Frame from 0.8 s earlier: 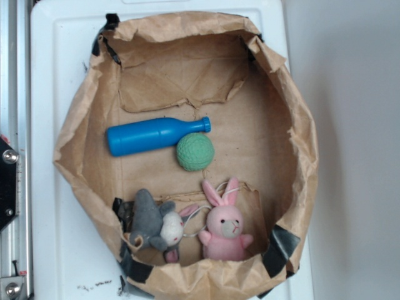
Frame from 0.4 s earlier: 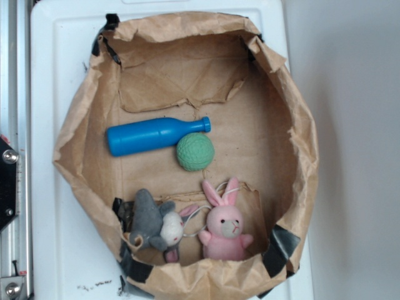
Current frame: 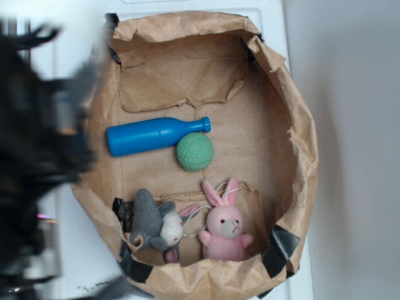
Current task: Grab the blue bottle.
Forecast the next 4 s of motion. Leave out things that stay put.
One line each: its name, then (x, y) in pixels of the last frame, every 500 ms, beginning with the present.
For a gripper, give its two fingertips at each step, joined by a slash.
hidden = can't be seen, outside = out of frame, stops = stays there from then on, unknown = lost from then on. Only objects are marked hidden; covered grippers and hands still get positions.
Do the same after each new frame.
blue plastic bottle: (156, 136) (156, 136) (156, 136) (156, 136) (156, 136) (156, 133) (155, 126) (148, 128) (151, 117)
green ball: (195, 152) (195, 152) (195, 152) (195, 152) (195, 152) (193, 150) (189, 150) (179, 156) (177, 134)
robot's right gripper: (58, 126)/(65, 239) (162, 73)/(175, 160) (191, 70)/(201, 146) (192, 68)/(204, 143) (181, 85)/(191, 149) (169, 83)/(176, 141) (160, 95)/(167, 149) (156, 101)/(165, 143) (146, 80)/(158, 130)

